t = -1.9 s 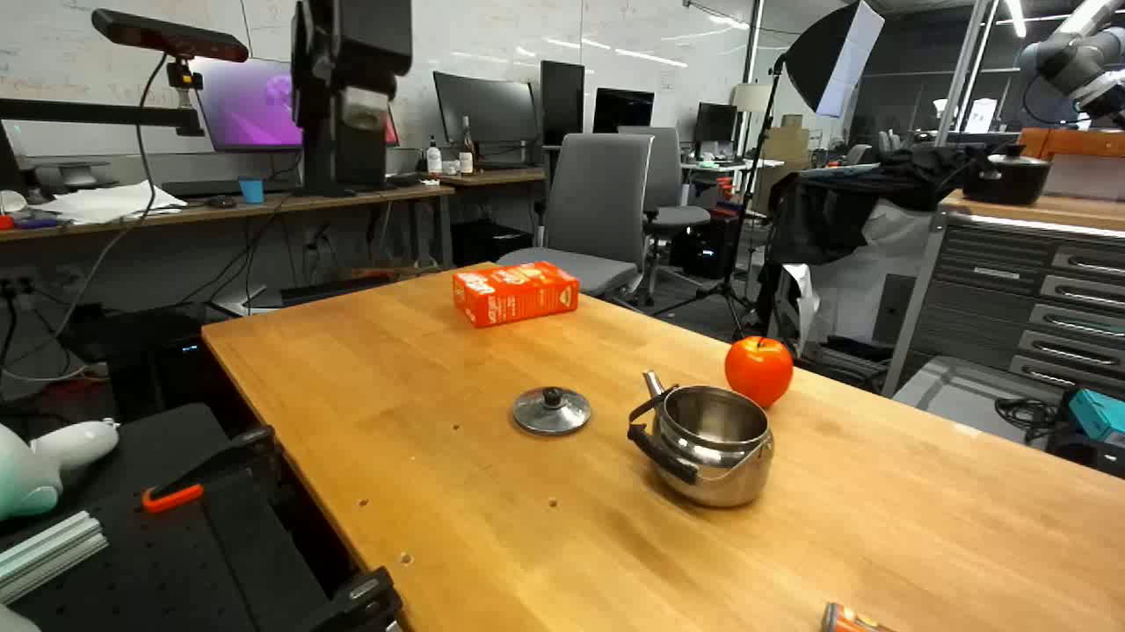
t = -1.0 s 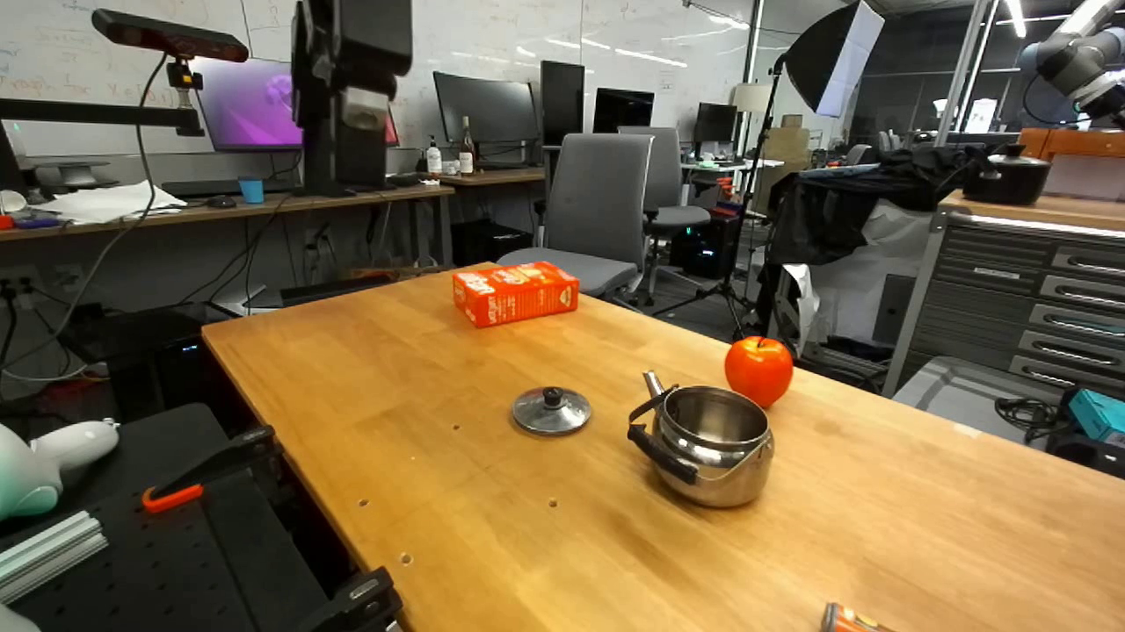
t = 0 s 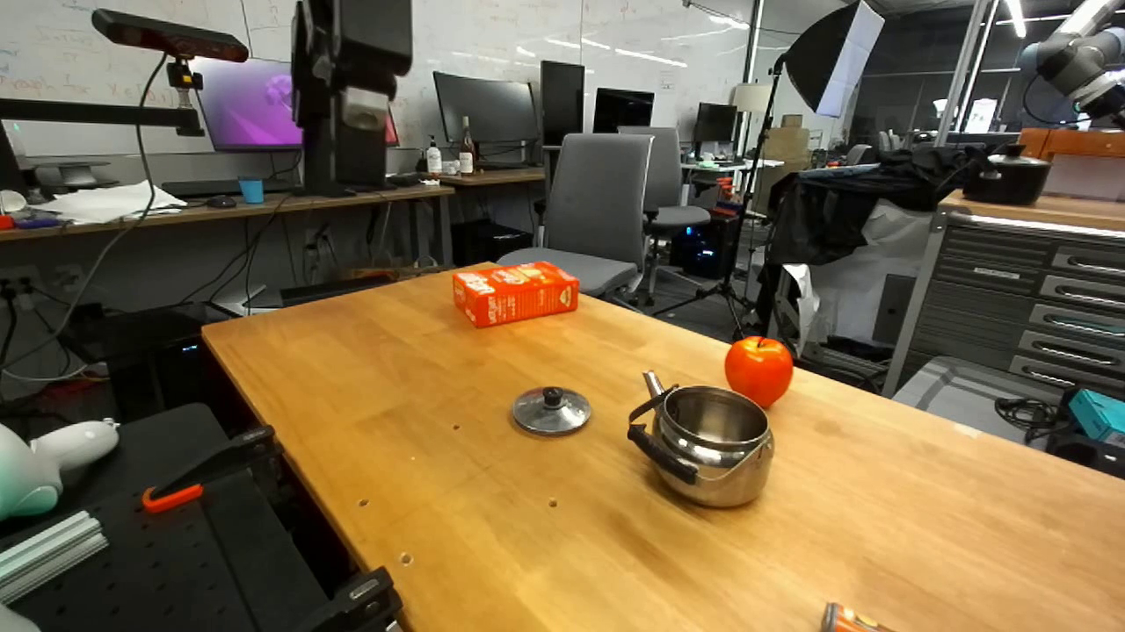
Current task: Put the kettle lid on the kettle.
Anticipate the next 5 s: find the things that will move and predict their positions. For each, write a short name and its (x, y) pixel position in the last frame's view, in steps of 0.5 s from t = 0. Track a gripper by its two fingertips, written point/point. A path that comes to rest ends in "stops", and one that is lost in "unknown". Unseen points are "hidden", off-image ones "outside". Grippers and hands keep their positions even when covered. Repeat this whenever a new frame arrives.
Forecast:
gripper: (363, 184)/(327, 196) (363, 184)/(327, 196) (407, 178)/(364, 190) (487, 189)/(434, 196) (531, 212)/(472, 213) (556, 227)/(497, 219) (577, 257)/(519, 242) (584, 301)/(528, 283) (575, 323)/(521, 303) (576, 354)/(523, 333) (572, 373)/(520, 350)

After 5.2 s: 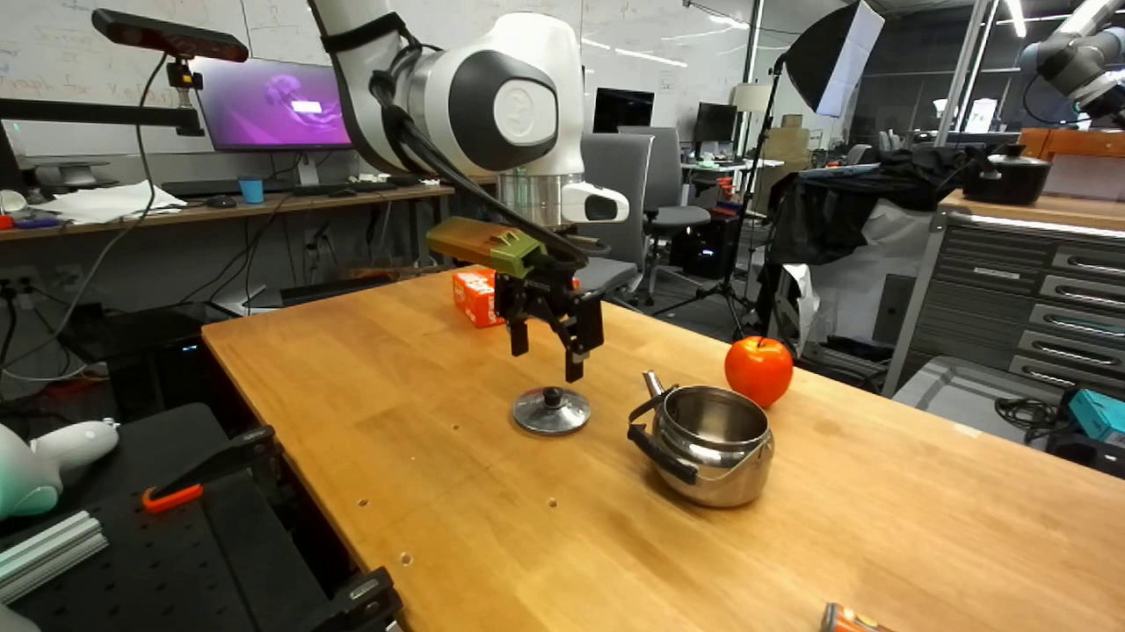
metal lid with black knob: (552, 411) (552, 411) (552, 411) (553, 411) (555, 410) (558, 407) (559, 393) (553, 366) (547, 337) (540, 306) (540, 277)
gripper: (572, 378)/(521, 355) (580, 390)/(529, 366) (583, 397)/(532, 374) (569, 405)/(535, 389) (560, 403)/(545, 396) (563, 401)/(547, 393) (568, 389)/(553, 382) (561, 361)/(546, 355) (555, 329)/(540, 324) (548, 297)/(533, 293) (544, 265)/(528, 262)

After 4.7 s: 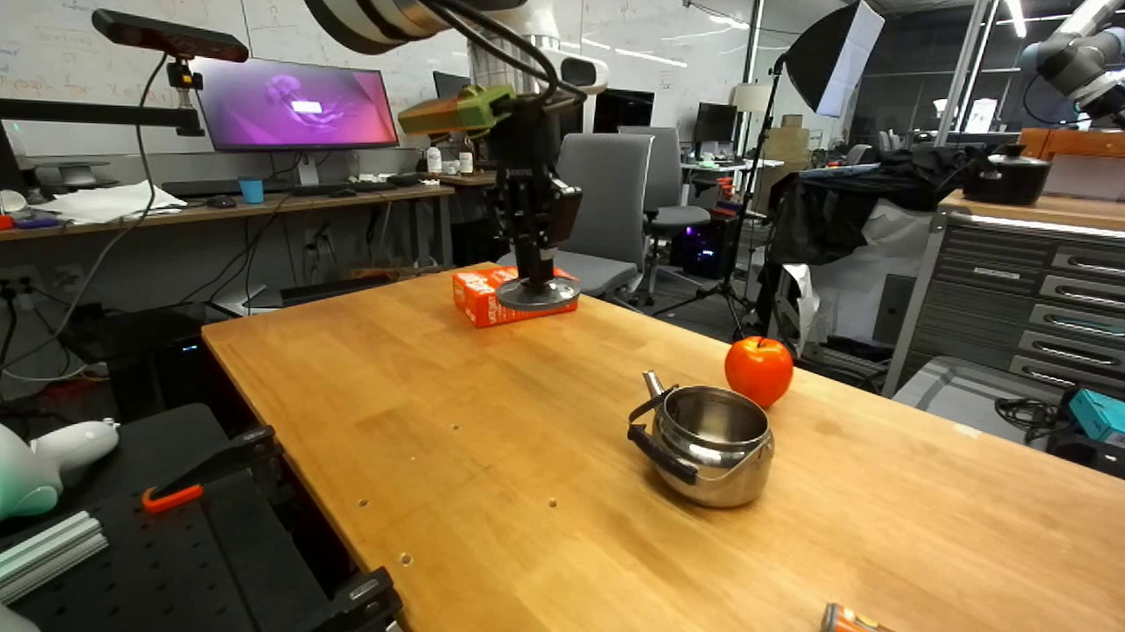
metal lid with black knob: (536, 291) (546, 265) (582, 246) (631, 236) (694, 229) (716, 261) (738, 293) (750, 329) (737, 370) (726, 388) (721, 396)
gripper: (545, 280)/(530, 277) (553, 252)/(537, 250) (589, 232)/(572, 230) (638, 222)/(619, 220) (710, 208)/(687, 206) (749, 236)/(726, 232) (759, 279)/(735, 272) (761, 322)/(738, 313) (749, 365)/(728, 354) (735, 382)/(714, 371) (732, 385)/(711, 374)

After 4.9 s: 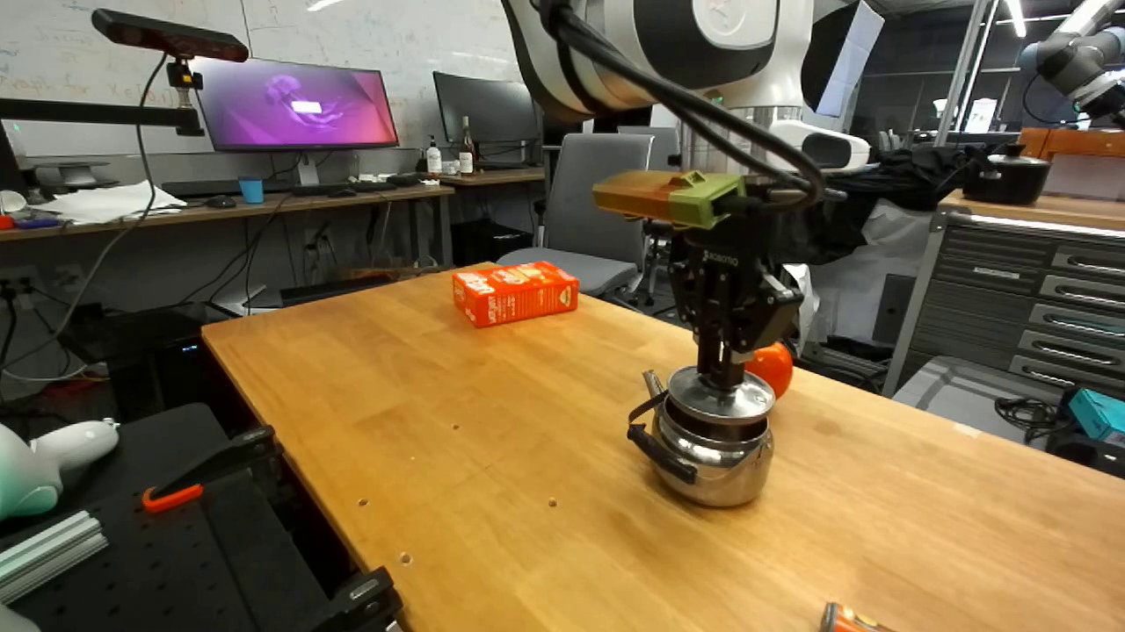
gripper: (731, 385)/(710, 375) (732, 392)/(712, 381) (729, 403)/(709, 392) (721, 403)/(701, 392) (733, 407)/(689, 383) (738, 396)/(670, 366) (694, 380)/(620, 360) (644, 370)/(571, 349) (596, 335)/(525, 315) (585, 272)/(512, 258) (582, 262)/(508, 249)

